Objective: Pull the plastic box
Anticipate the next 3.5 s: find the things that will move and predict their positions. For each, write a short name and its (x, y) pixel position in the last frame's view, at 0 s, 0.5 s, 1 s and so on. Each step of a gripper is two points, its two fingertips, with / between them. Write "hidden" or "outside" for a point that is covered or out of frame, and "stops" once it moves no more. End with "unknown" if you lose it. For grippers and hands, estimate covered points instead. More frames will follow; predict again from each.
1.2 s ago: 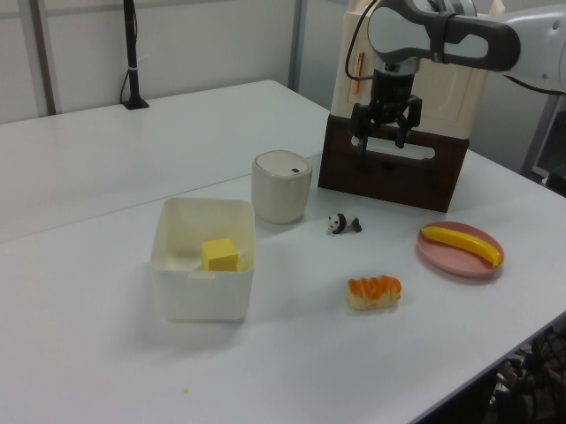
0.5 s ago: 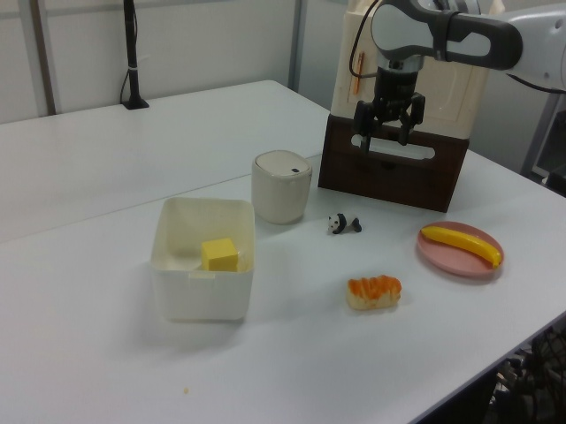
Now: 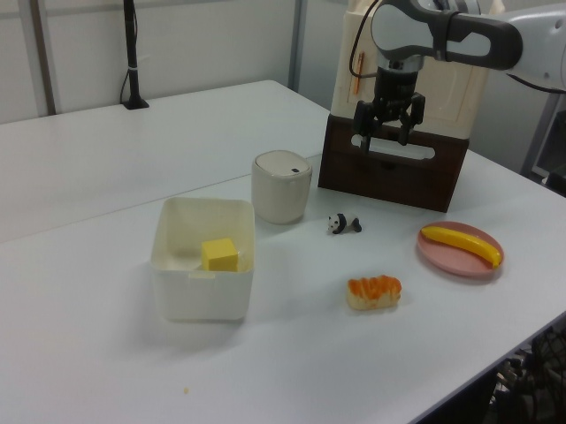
white plastic box: (203, 258) (203, 258) (203, 258) (203, 258) (203, 258) (203, 258) (216, 258) (232, 259)
gripper: (403, 145)/(368, 152) (403, 145)/(368, 152) (398, 143)/(364, 151) (332, 152)/(315, 166) (266, 178)/(261, 199) (228, 227)/(226, 252) (259, 222)/(262, 245) (283, 211)/(288, 232)

